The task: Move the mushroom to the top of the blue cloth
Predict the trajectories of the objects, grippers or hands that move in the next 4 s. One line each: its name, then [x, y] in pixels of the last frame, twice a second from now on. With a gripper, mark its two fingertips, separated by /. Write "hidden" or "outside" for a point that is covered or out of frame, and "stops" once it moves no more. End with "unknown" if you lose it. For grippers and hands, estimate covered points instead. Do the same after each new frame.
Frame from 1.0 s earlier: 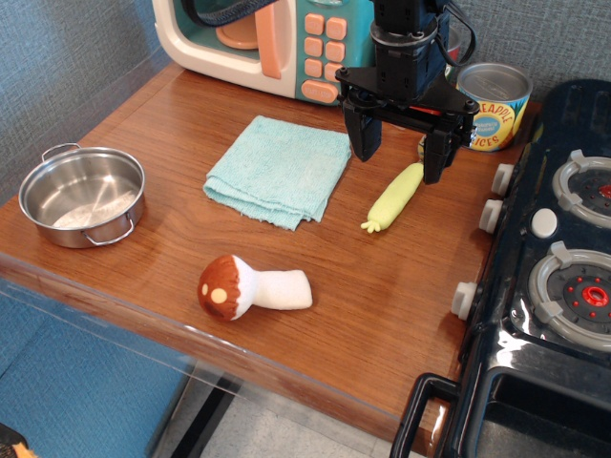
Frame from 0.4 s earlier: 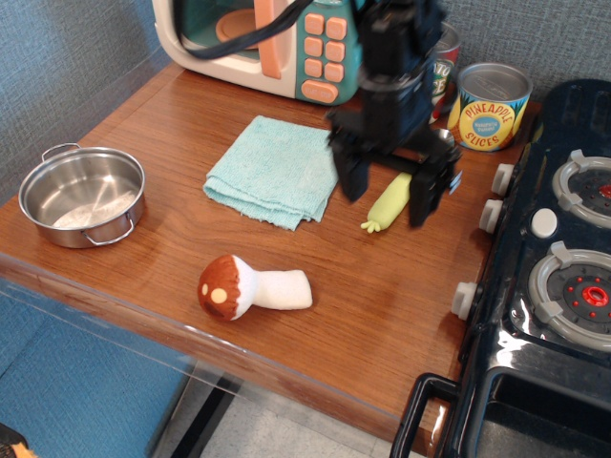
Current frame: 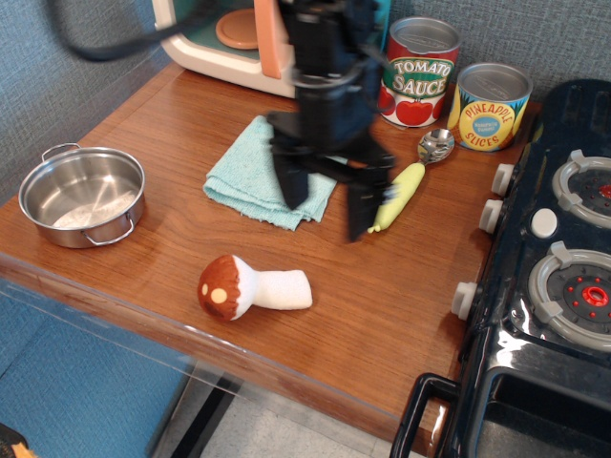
plush mushroom with brown cap: [251, 288] [251, 289] [249, 289] [245, 285] [289, 198] [313, 141] [289, 133] [280, 155] [280, 156]
black robot gripper: [295, 207]/[355, 239] [190, 232]/[246, 275] [180, 253]/[232, 291] [185, 279]/[229, 307] [233, 206]/[276, 224] [261, 152]/[303, 164] [242, 145]/[282, 156] [228, 138]/[289, 154] [230, 119]/[294, 135]

